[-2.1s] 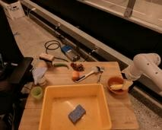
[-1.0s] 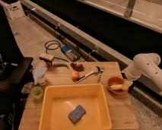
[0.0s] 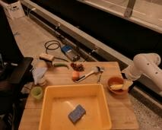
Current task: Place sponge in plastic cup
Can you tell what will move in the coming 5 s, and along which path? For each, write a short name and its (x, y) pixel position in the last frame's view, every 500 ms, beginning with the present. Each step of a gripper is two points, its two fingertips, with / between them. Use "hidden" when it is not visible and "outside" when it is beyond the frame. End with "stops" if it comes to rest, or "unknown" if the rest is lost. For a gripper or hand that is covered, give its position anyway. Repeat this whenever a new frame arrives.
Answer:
robot's right gripper: (123, 89)/(122, 73) (123, 88)/(121, 72) (116, 81)/(111, 65) (104, 89)/(94, 74) (103, 93)/(92, 78) (105, 92)/(93, 77) (95, 98)/(81, 84) (90, 102)/(74, 90) (89, 103)/(74, 90) (86, 111)/(71, 99) (85, 118)/(71, 105)

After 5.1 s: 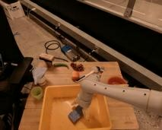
blue sponge: (77, 114) (77, 114) (78, 112) (76, 102) (73, 88) (69, 74) (68, 68) (66, 68) (57, 68) (45, 73) (40, 80)
robot's right gripper: (86, 119)/(72, 106) (86, 117)/(76, 107) (82, 111)/(79, 108) (84, 102)/(84, 101) (87, 83)/(86, 82) (79, 68)/(78, 67) (72, 66)/(72, 66) (72, 66)/(72, 65) (61, 65)/(60, 64) (49, 71)/(48, 70) (45, 76)/(44, 75)

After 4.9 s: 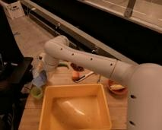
blue sponge: (40, 79) (39, 81) (33, 89) (31, 91) (33, 90) (34, 89) (34, 90) (34, 89) (34, 87) stops
robot's right gripper: (45, 76)/(44, 76) (43, 78)/(42, 78) (37, 86)/(36, 86) (35, 88)/(34, 88) (37, 87)/(36, 86) (38, 86)/(38, 86) (39, 87)/(38, 86) (42, 89)/(34, 84) (44, 88)/(34, 81) (45, 87)/(34, 80) (49, 81)/(38, 72)

